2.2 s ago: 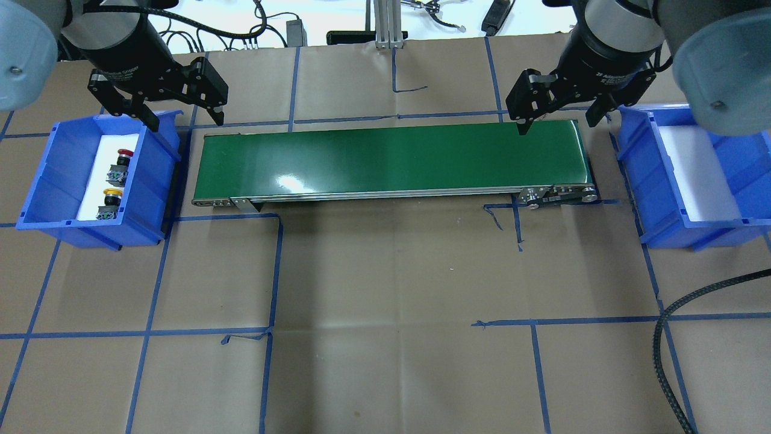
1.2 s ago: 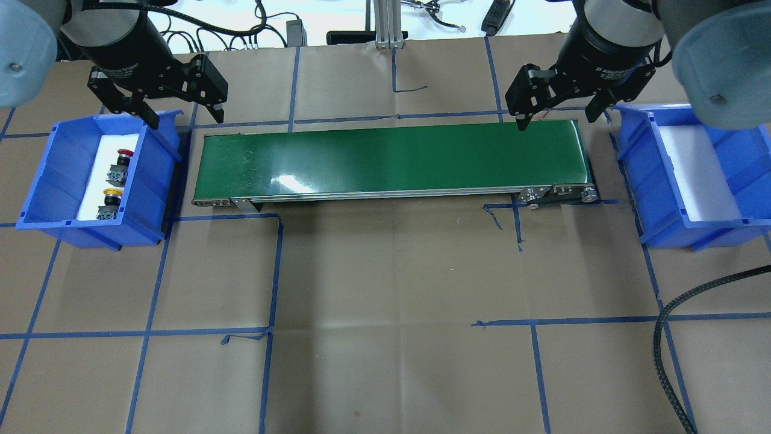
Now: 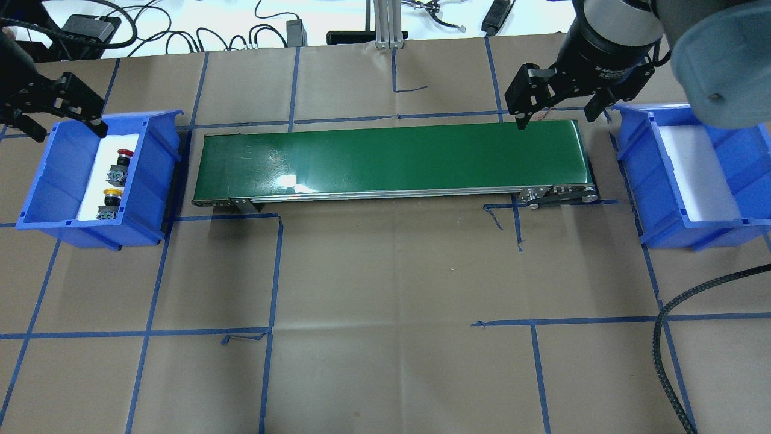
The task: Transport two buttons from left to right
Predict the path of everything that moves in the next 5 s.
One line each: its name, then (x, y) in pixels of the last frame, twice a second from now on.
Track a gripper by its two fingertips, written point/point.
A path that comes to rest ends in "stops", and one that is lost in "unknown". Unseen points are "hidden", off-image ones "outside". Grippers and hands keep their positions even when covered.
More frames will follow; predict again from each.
yellow-capped push button: (110, 204) (110, 204) (110, 204) (110, 204) (110, 204) (108, 203) (97, 193) (70, 165) (106, 146) (204, 147) (233, 159)
robot's left gripper: (48, 136)/(105, 131) (7, 161)/(58, 155) (43, 170)/(88, 166) (78, 195)/(119, 191) (95, 211)/(135, 207) (101, 211)/(133, 208) (100, 201)/(117, 200) (64, 170)/(83, 168) (97, 145)/(116, 142) (198, 151)/(217, 146) (231, 166)/(249, 162)

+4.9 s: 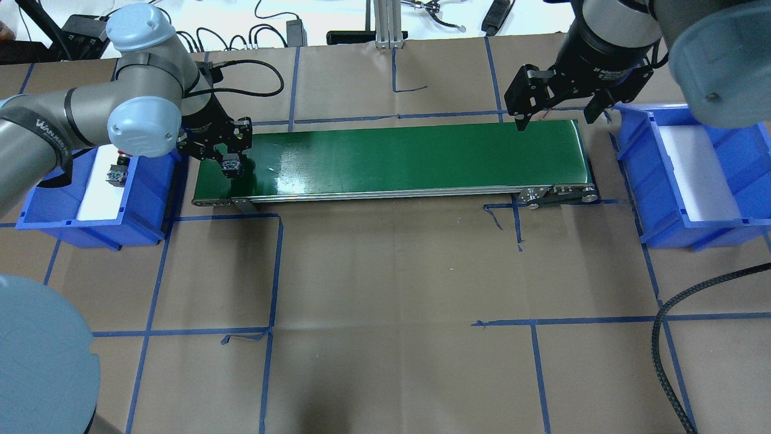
yellow-capped push button: (231, 158) (239, 162) (254, 163) (265, 162) (278, 161) (289, 160) (300, 160) (310, 159) (321, 159) (334, 158) (345, 158)
red-capped push button: (119, 168) (119, 168) (119, 168) (119, 168) (119, 168) (119, 168) (119, 168) (119, 168) (119, 168) (116, 166) (102, 157)
robot's left gripper: (229, 164)/(247, 159) (225, 163)/(253, 155) (199, 141)/(244, 127) (159, 121)/(208, 110) (94, 126)/(140, 119) (59, 141)/(101, 138) (77, 151)/(116, 149) (99, 166)/(136, 165) (105, 171)/(140, 170) (112, 168)/(129, 168) (100, 158)/(118, 158)

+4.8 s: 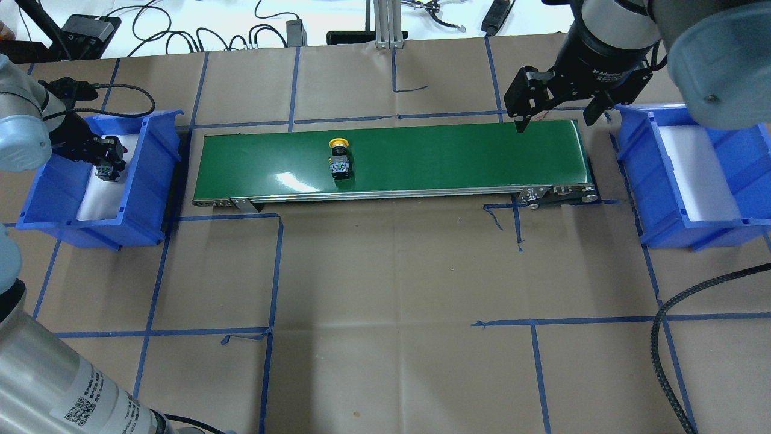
yellow-capped push button: (340, 158) (351, 157) (362, 157) (373, 157) (385, 156) (396, 156) (407, 156) (419, 155) (432, 154) (443, 154) (455, 153)
red-capped push button: (111, 163) (93, 151) (75, 140) (104, 130) (159, 125) (194, 136) (216, 150) (228, 158) (239, 162) (250, 162) (261, 161)
robot's left gripper: (108, 165)/(125, 164) (85, 149)/(103, 149) (59, 140)/(79, 139) (95, 132)/(116, 130) (157, 125)/(178, 123) (196, 143)/(216, 139) (219, 159)/(238, 155) (222, 164)/(240, 160) (202, 151)/(243, 143) (183, 140)/(230, 131) (166, 153)/(222, 144)
robot's right gripper: (521, 126)/(584, 120) (521, 125)/(584, 120) (521, 125)/(584, 119) (521, 125)/(584, 120) (521, 125)/(584, 120) (521, 126)/(584, 121) (520, 127)/(583, 122) (517, 127)/(578, 122) (515, 127)/(576, 122) (506, 122)/(563, 119) (484, 107)/(534, 107)

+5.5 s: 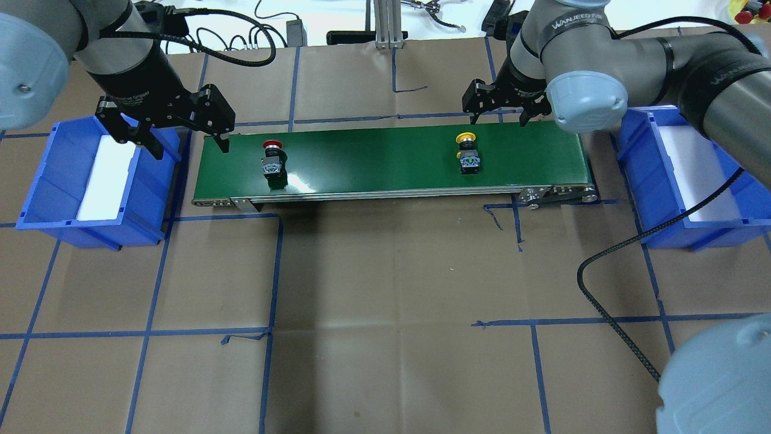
yellow-capped push button: (469, 152) (479, 150) (505, 134) (531, 118) (586, 103) (688, 107) (721, 137) (705, 168) (694, 184) (690, 190) (689, 190)
red-capped push button: (273, 160) (282, 160) (294, 160) (306, 159) (317, 159) (328, 158) (338, 158) (350, 156) (363, 156) (374, 156) (385, 155)
robot's right gripper: (475, 117)/(521, 120) (472, 145)/(516, 147) (475, 162)/(518, 165) (505, 151)/(526, 151) (569, 107)/(591, 105) (700, 118)/(724, 117) (714, 161)/(737, 160) (696, 187)/(717, 185) (685, 198)/(705, 198) (680, 197)/(719, 195) (709, 159)/(762, 155)

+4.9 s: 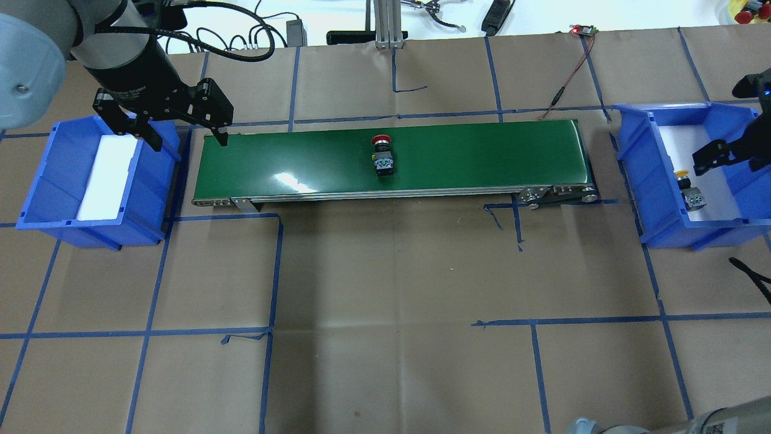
red-capped push button: (383, 156) (393, 154) (404, 154) (415, 153) (426, 153) (437, 153) (446, 152) (456, 151) (469, 151) (479, 151) (490, 151)
robot's right gripper: (699, 171)/(750, 167) (721, 124)/outside (639, 89)/(698, 87) (549, 90)/(607, 89) (511, 103)/(569, 98) (504, 112)/(561, 107) (497, 120)/(551, 115) (481, 121)/(529, 118) (478, 132)/(524, 129) (474, 141)/(519, 139) (472, 150)/(516, 149)

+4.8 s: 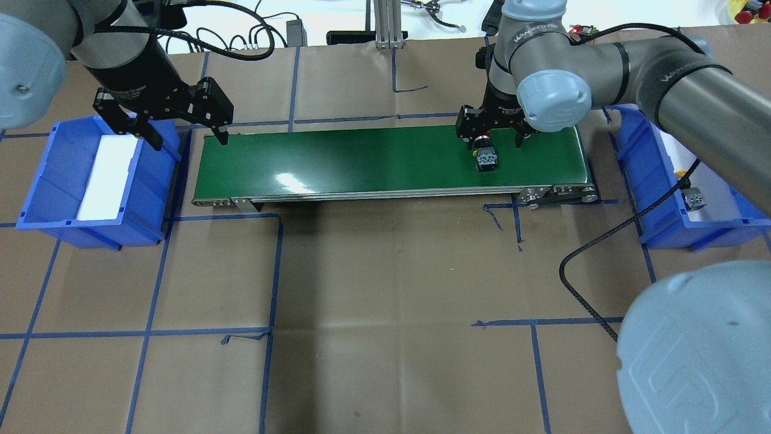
red-capped push button: (484, 151) (495, 150) (507, 147) (541, 132) (699, 99) (727, 116) (708, 127) (687, 141) (677, 143) stops
robot's right gripper: (472, 145)/(516, 143) (475, 155)/(517, 154) (497, 155)/(517, 154) (560, 121)/(582, 121) (696, 106)/(721, 105) (707, 128)/(729, 127) (686, 139)/(706, 138) (672, 149)/(691, 148) (660, 145)/(688, 144) (664, 132)/(705, 131) (696, 103)/(746, 102)

